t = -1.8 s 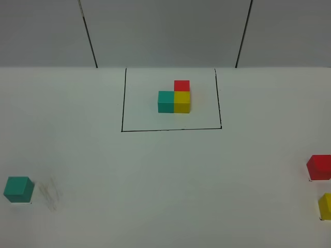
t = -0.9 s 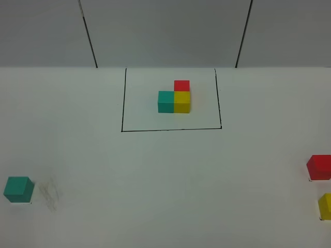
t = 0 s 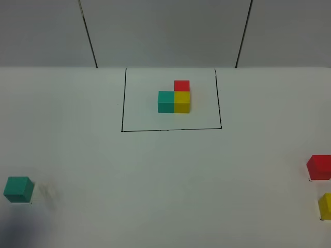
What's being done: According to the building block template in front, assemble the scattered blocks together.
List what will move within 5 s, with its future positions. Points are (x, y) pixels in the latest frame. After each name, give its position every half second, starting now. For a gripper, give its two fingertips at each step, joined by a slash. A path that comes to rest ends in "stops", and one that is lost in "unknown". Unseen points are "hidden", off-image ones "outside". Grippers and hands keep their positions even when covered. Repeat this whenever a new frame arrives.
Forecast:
teal cube: (19, 190) (19, 190) (19, 190) (19, 190) (19, 190) (19, 190) (19, 190) (20, 189) (30, 181) (81, 160) (149, 162)
left gripper: outside outside (11, 172)/(0, 174) (21, 180)/(0, 182) (25, 185)/(0, 187) (28, 183)/(0, 186) (30, 182)/(0, 185) (32, 188)/(3, 190) (42, 186)/(17, 184) (87, 169)/(76, 156) (147, 175)/(150, 155)

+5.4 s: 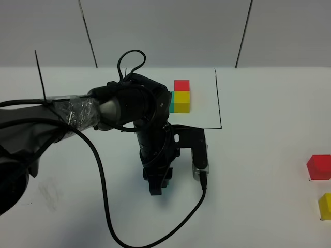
left gripper: (157, 190)/(159, 168) (157, 194)/(159, 172) (159, 195)/(161, 173) (160, 198)/(161, 169) (159, 171)/(157, 149) (109, 87)/(93, 84) outside outside outside outside outside

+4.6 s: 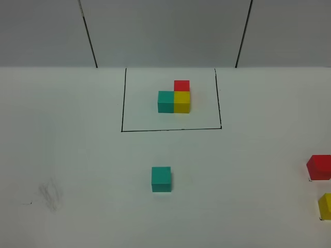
right gripper: outside outside outside outside outside outside outside outside outside (326, 188)/(330, 189) (318, 199)/(330, 200)

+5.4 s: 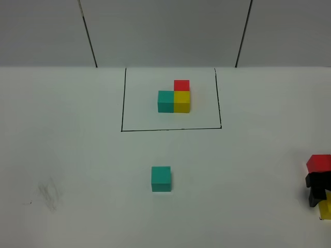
yellow cube: (330, 207) hidden hidden hidden (249, 166) (226, 150) (208, 161) (199, 168) (192, 172) (185, 176) (184, 175)
right gripper: (313, 206)/(330, 207) (321, 200)/(330, 201) (329, 194)/(330, 195) (301, 187)/(302, 180) (261, 179)/(264, 162) (229, 161)/(229, 142) (211, 171)/(209, 153) (203, 179)/(201, 160) (196, 184)/(194, 164) (190, 188)/(186, 168) (189, 188)/(185, 168)

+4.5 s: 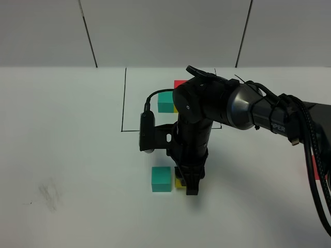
right gripper: (189, 189)/(186, 168) (189, 188)/(185, 167) (188, 188)/(184, 168) (187, 190)/(184, 170) (186, 192)/(183, 172) (185, 195)/(182, 172) (185, 197)/(182, 171) (185, 196)/(182, 170) (185, 187)/(180, 165) (195, 171)/(193, 156) (247, 155)/(278, 143)

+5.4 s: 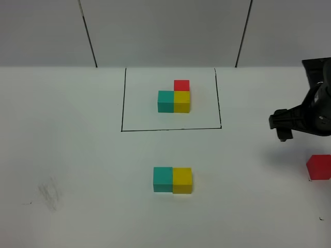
red cube: (320, 167) (320, 167) (320, 167) (306, 157) (282, 140) (259, 123) (237, 121) (217, 130) (197, 138) (187, 146) (186, 153)
right gripper: (284, 140)/(321, 134) (292, 153)/(325, 149) (300, 166)/(329, 164) (290, 161)/(317, 160) (269, 145)/(294, 143) (247, 129)/(271, 127) (227, 127)/(249, 125) (206, 135)/(229, 134) (186, 144)/(208, 143) (176, 152)/(198, 151) (175, 158)/(197, 157)

